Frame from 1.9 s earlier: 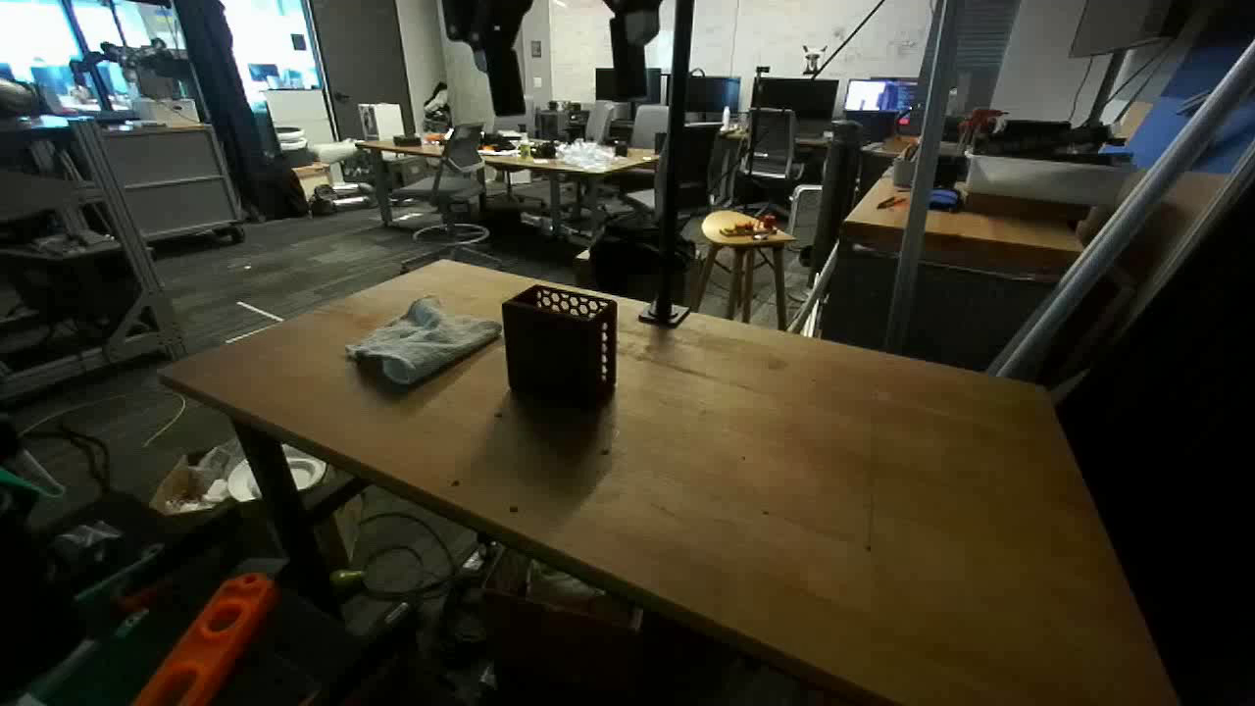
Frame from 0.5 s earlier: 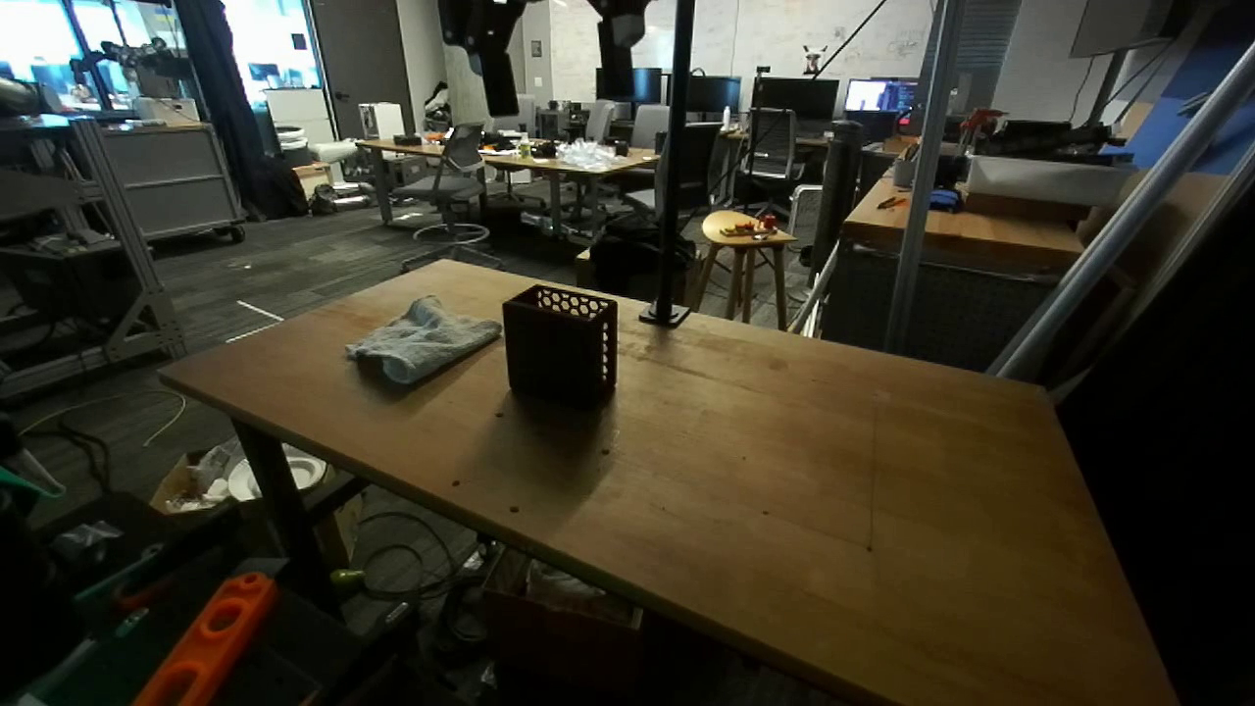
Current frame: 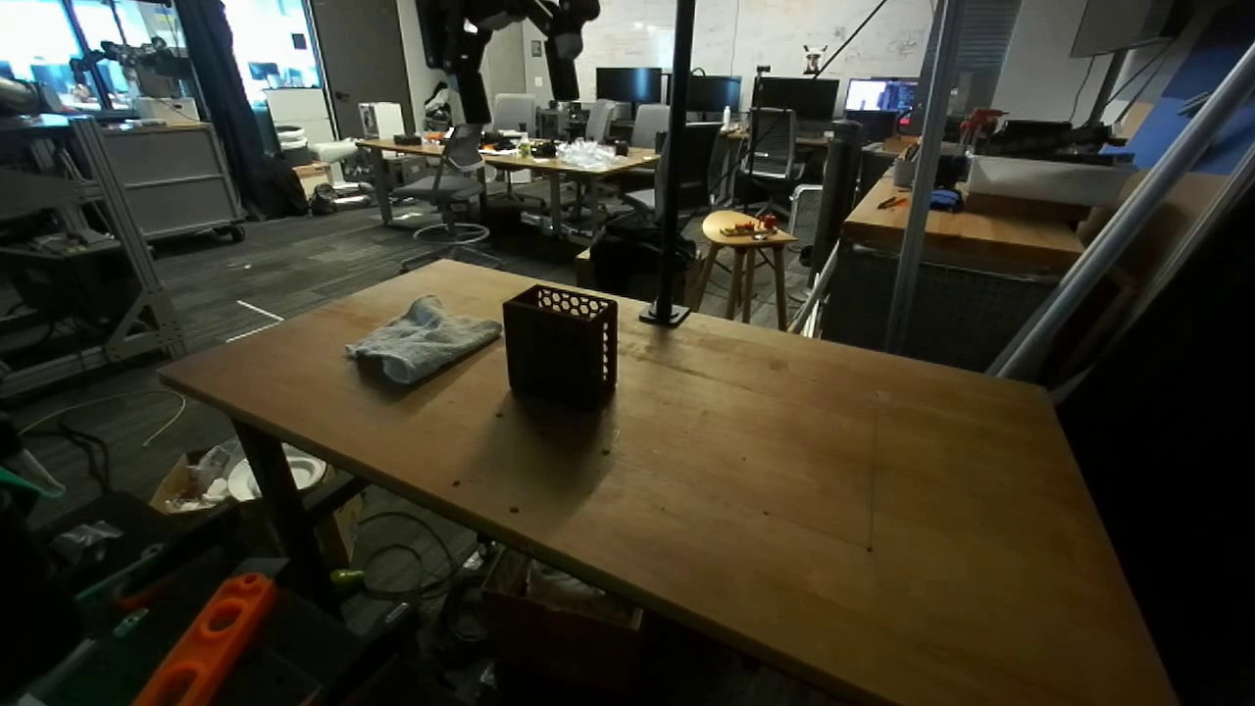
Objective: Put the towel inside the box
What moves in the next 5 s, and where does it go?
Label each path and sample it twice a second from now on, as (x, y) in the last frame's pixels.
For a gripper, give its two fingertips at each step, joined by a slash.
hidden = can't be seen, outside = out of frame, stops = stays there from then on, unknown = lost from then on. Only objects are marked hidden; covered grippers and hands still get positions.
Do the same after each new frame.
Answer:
gripper: (571, 100)/(488, 124) (504, 96)/(441, 120) (477, 93)/(426, 109) (475, 129)/(431, 135) (464, 189)/(420, 190) (449, 235)/(406, 234) (442, 273)/(398, 267) (441, 309)/(395, 303) (434, 339)/(384, 333) (426, 343)/(380, 337) (407, 336)/(389, 333)

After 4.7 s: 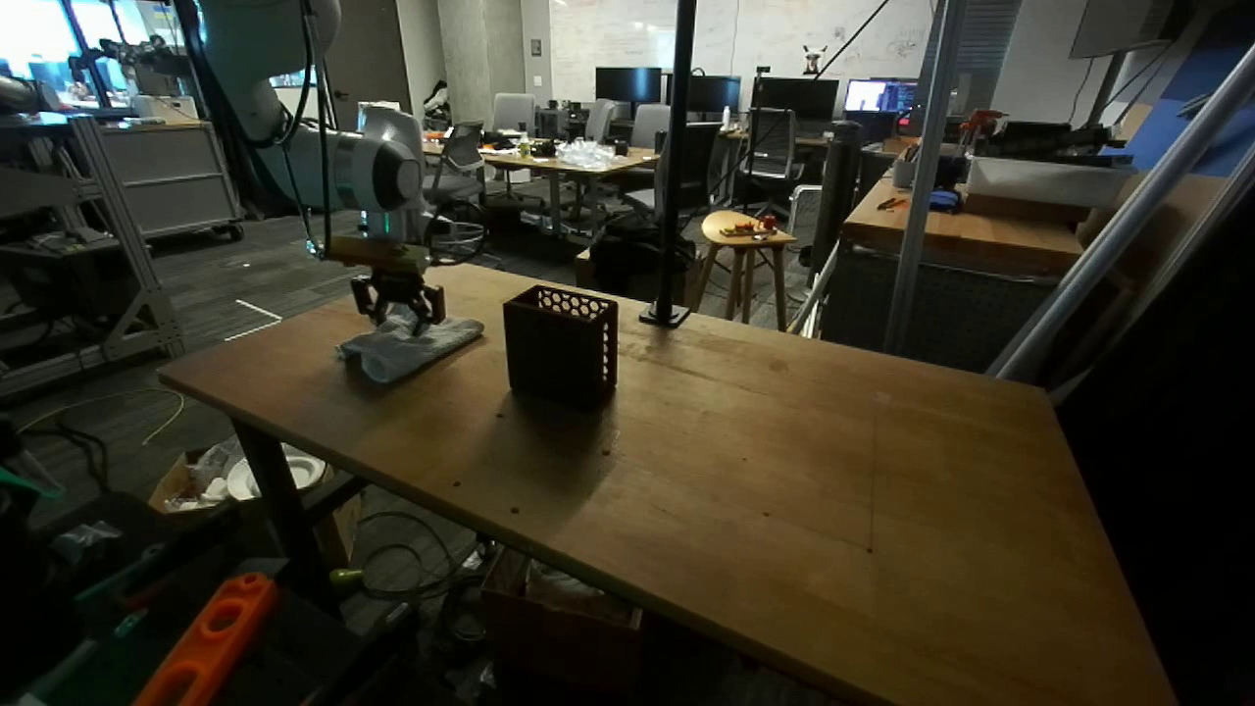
light blue towel: (408, 345) (405, 333) (435, 307) (513, 262) (612, 247) (606, 243) (584, 235) (568, 259) (562, 282) (559, 304) (554, 310)
gripper: (417, 343)/(384, 339) (401, 326)/(389, 324) (427, 288)/(414, 287) (531, 243)/(518, 244) (625, 228)/(610, 229) (621, 226)/(606, 226) (599, 219)/(584, 219) (580, 238)/(567, 237) (570, 270)/(557, 268) (565, 295)/(552, 292) (553, 312)/(541, 309)

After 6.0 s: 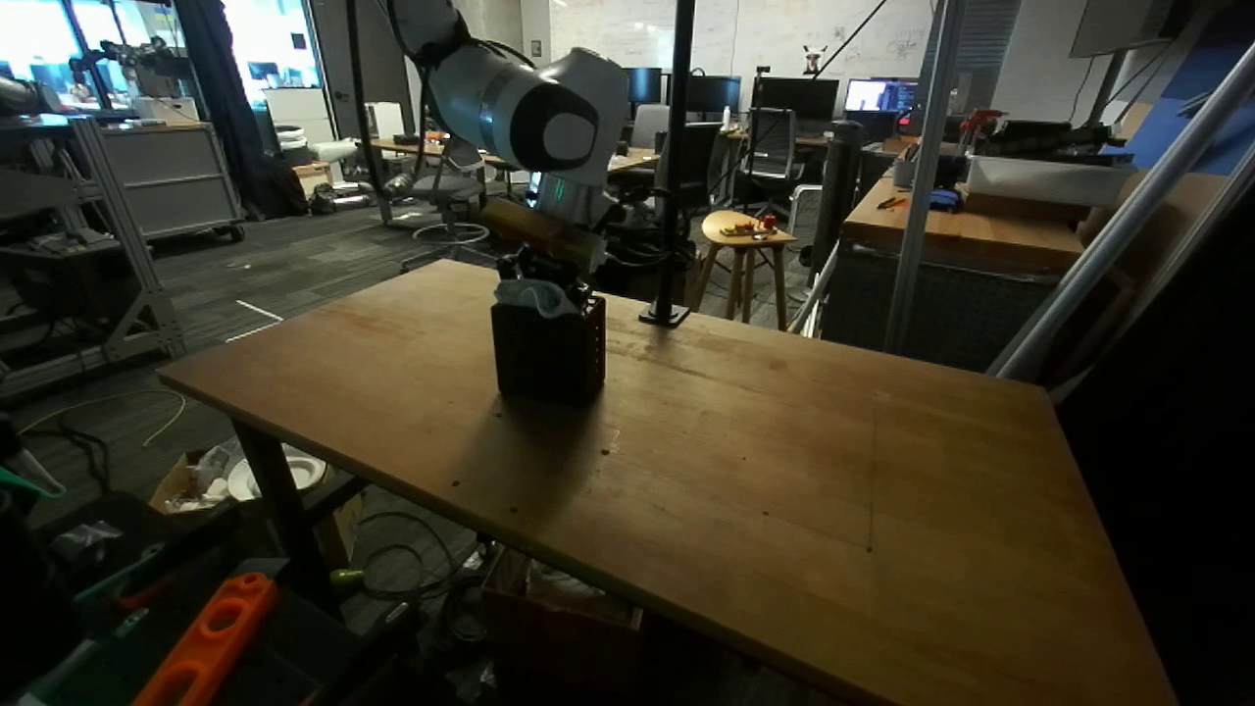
light blue towel: (543, 320) (559, 315) (572, 313) stops
black perforated box: (549, 345) (565, 342) (578, 341) (573, 351) stops
gripper: (536, 341)/(523, 335) (539, 349)/(527, 344) (573, 332)/(557, 328) (584, 301)/(559, 297) (583, 282)/(577, 281) (595, 254)/(587, 254) (581, 236)/(568, 235) (566, 250)/(554, 250) (586, 263)/(559, 263) (588, 266)/(553, 267) (583, 289)/(558, 289)

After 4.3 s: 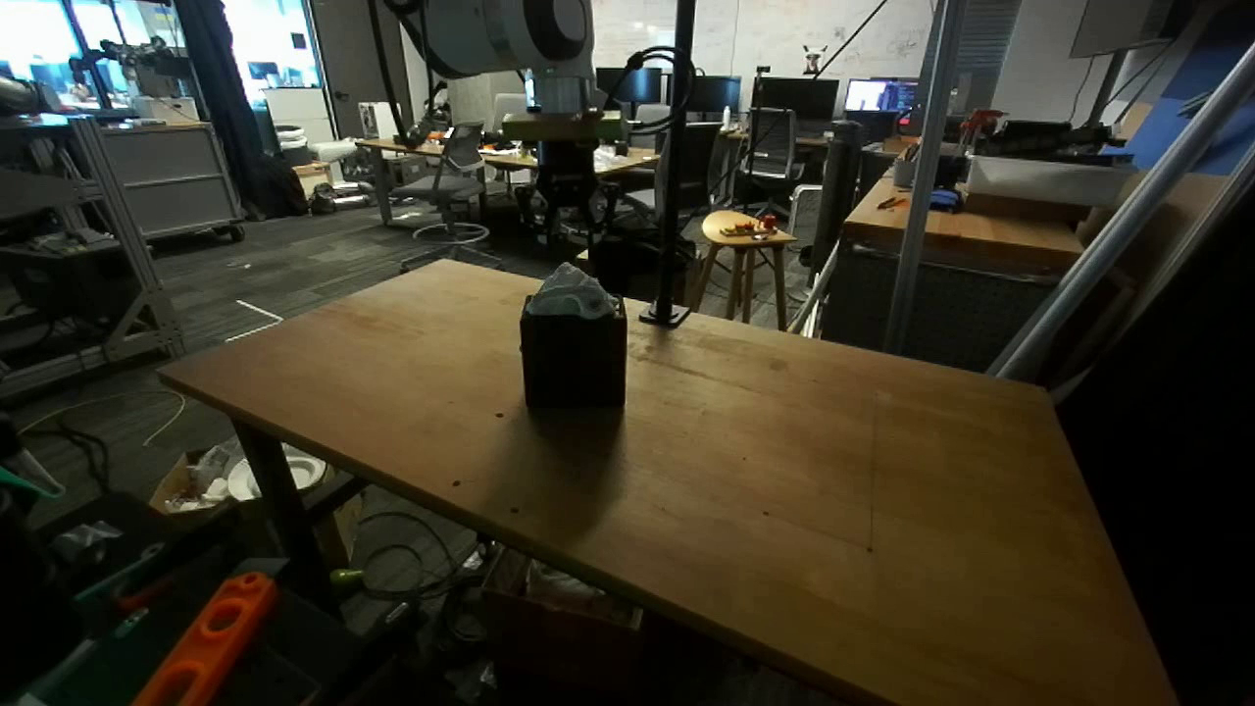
light blue towel: (571, 310) (571, 311) (571, 315) (570, 321) (569, 327) (569, 327) (569, 329) (565, 337) (558, 348) (547, 359) hidden
black perforated box: (573, 351) (573, 351) (573, 352) (573, 358) (573, 364) (573, 367) (573, 367) (570, 367) (565, 368) (538, 369) (509, 371)
gripper: (592, 261)/(555, 263) (586, 278)/(552, 279) (576, 294)/(570, 294) (583, 296)/(576, 296) (579, 304)/(571, 304) (575, 297)/(567, 297) (580, 301)/(572, 301) (562, 328)/(555, 328) (555, 337)/(547, 336) (516, 376)/(509, 374) (493, 390)/(486, 387)

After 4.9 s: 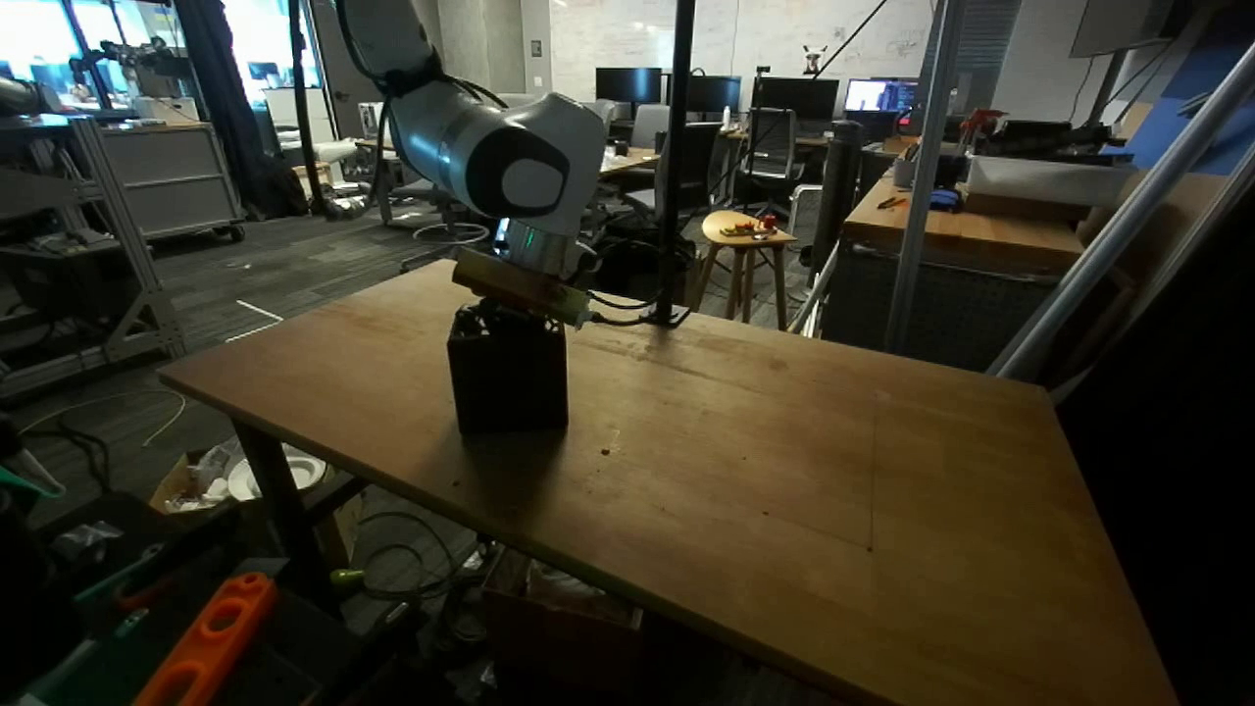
gripper: (493, 389)/(486, 387) (501, 381)/(494, 378) (554, 322)/(511, 312) (548, 293)/(519, 289) (536, 301)/(536, 301) (553, 316)/(552, 315) (546, 328)/(545, 328) (529, 341)/(528, 341) (523, 362)/(522, 361) (514, 385)/(514, 384) (509, 385)/(508, 385)

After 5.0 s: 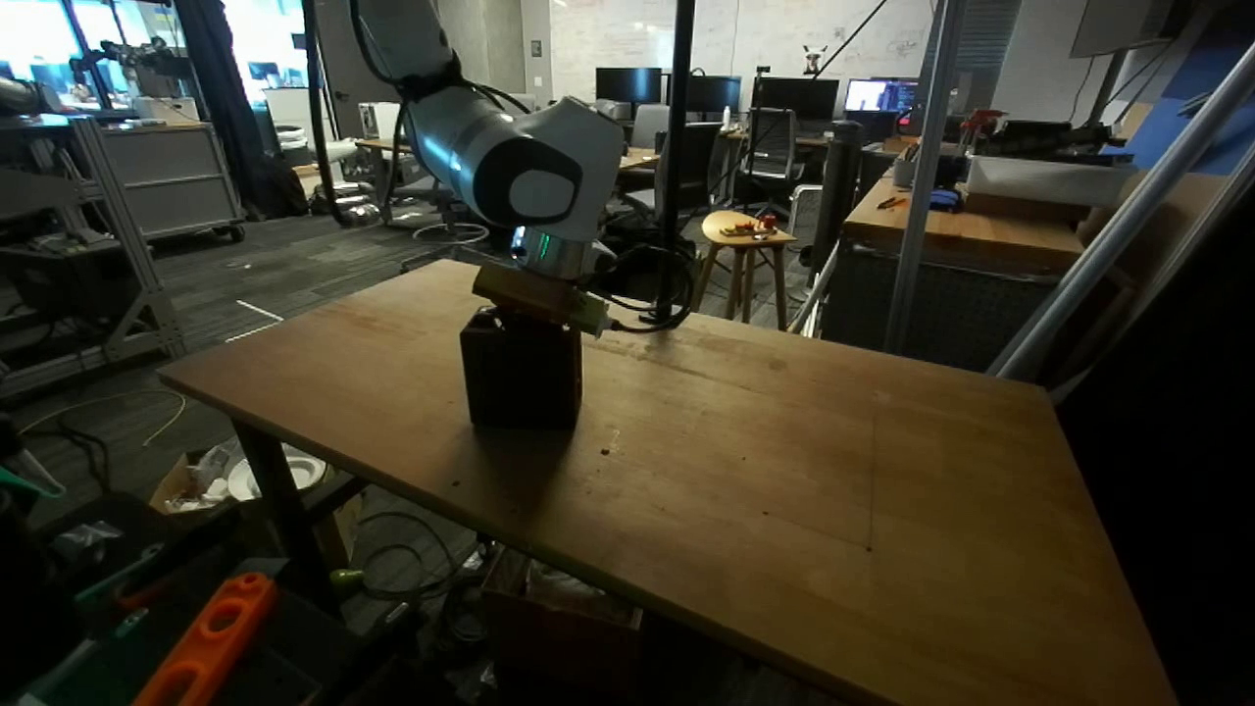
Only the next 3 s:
gripper: (509, 385)/(508, 385) (511, 373)/(510, 372) (522, 310)/(522, 310) (521, 265)/(520, 265) (546, 229)/(546, 229) (558, 212)/(552, 211) (563, 222)/(541, 219)

